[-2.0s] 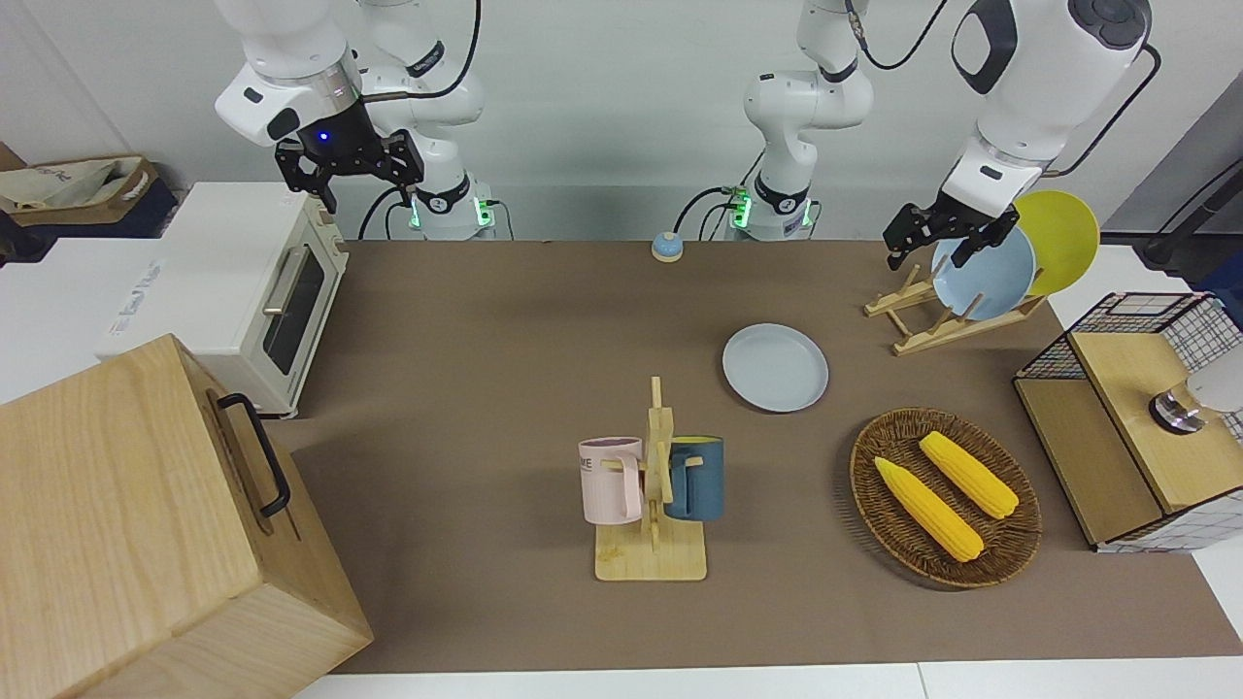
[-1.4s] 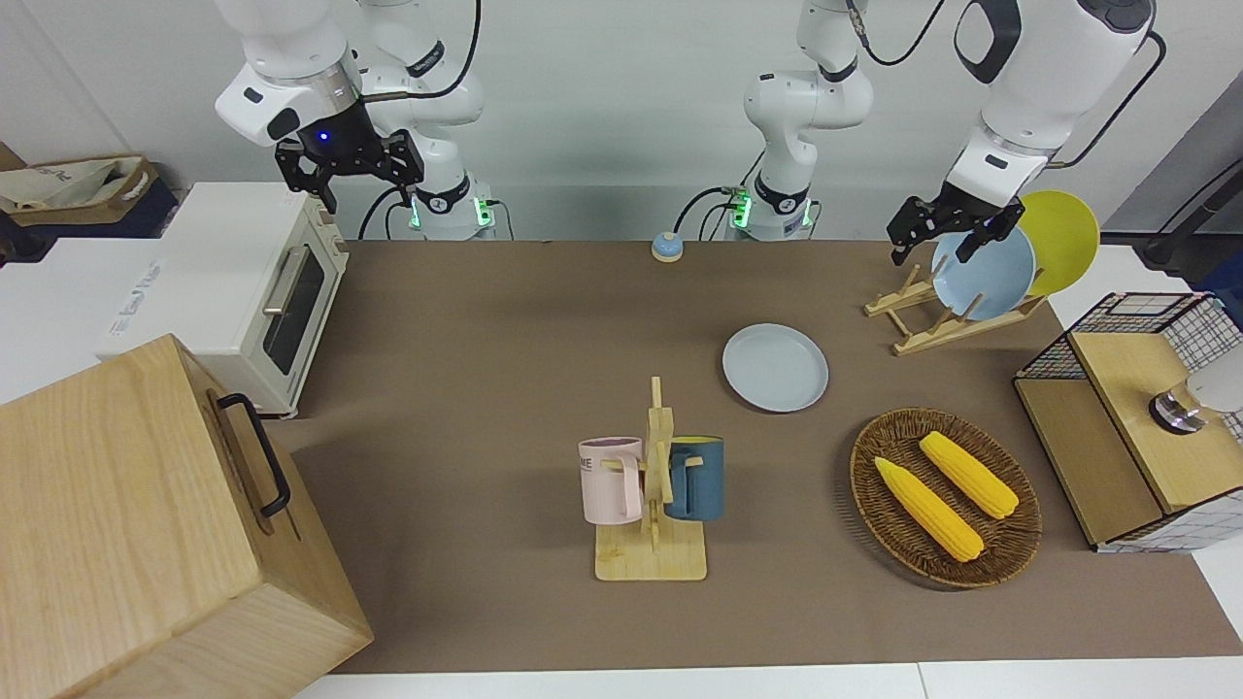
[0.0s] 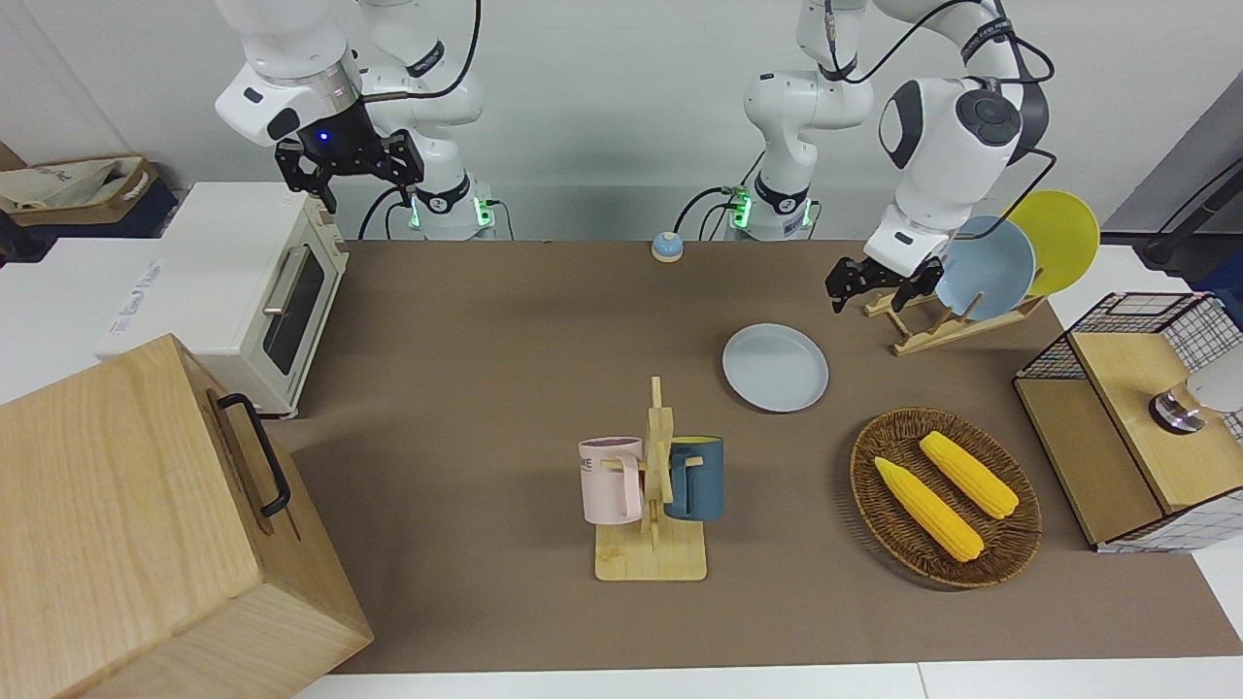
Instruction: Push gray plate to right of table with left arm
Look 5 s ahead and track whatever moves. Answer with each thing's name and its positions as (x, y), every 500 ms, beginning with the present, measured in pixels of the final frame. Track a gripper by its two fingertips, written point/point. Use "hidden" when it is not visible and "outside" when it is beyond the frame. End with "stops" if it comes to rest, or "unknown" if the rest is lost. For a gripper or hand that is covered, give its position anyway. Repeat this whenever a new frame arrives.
right gripper: (837, 311)/(895, 311) (823, 321)/(881, 321) (808, 332)/(864, 332) (802, 343)/(857, 343) (799, 357)/(850, 357) (796, 362)/(846, 362) (795, 367)/(840, 367) (800, 369)/(835, 369) (809, 369)/(827, 367) (815, 369)/(822, 367) (797, 367)/(803, 365)

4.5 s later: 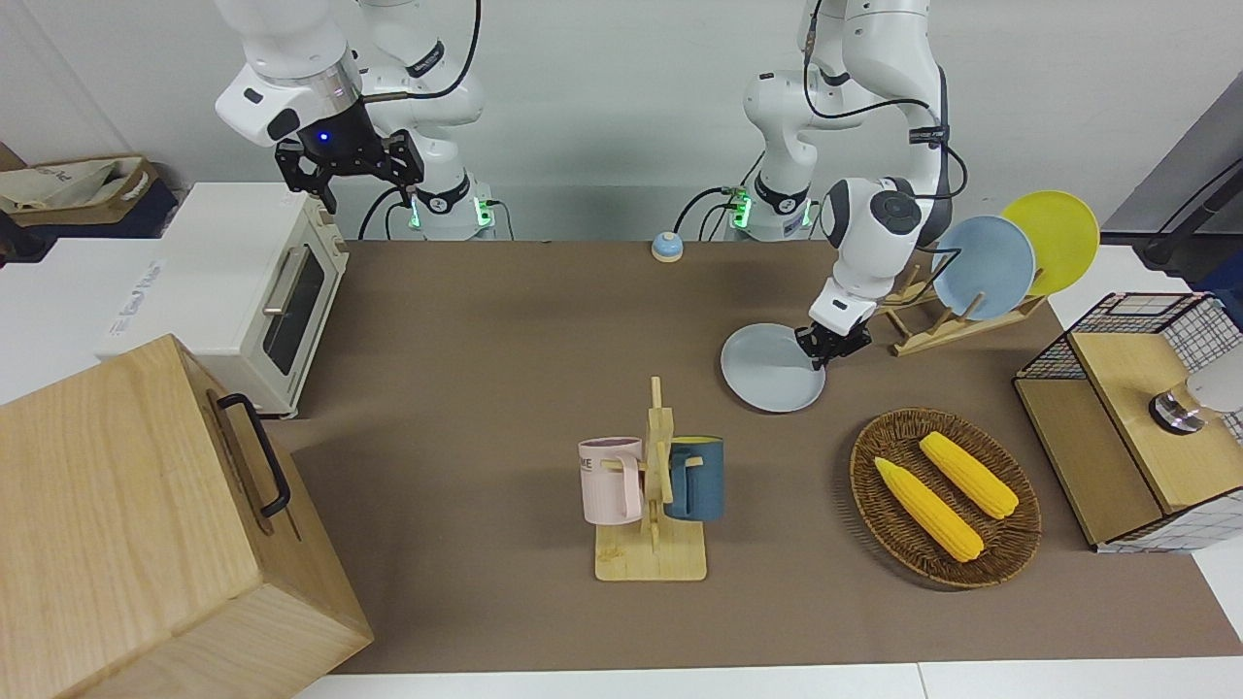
gray plate: (773, 367) (753, 367) (733, 367) (692, 366) (637, 364) (592, 359) (561, 358) (528, 358) (514, 357) stops
right gripper: (816, 369)/(821, 367) (795, 367)/(801, 365) (775, 366)/(781, 364) (735, 362)/(740, 360) (680, 357)/(686, 355) (635, 352)/(641, 350) (605, 349)/(611, 347) (572, 346)/(578, 344) (557, 345)/(571, 342) (557, 347)/(587, 342) (557, 349)/(602, 342)

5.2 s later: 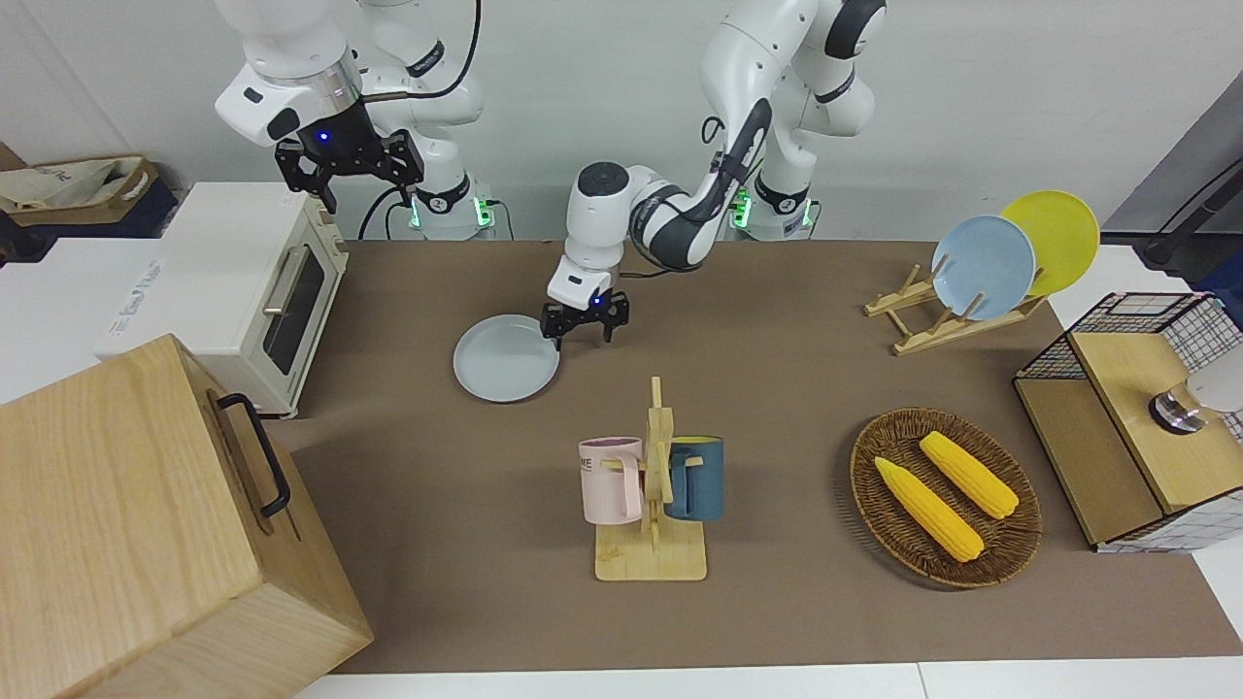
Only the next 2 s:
right gripper: (557, 349)/(608, 342) (664, 325)/(720, 319) (734, 301)/(792, 299) (794, 277)/(854, 280) (854, 254)/(916, 261)

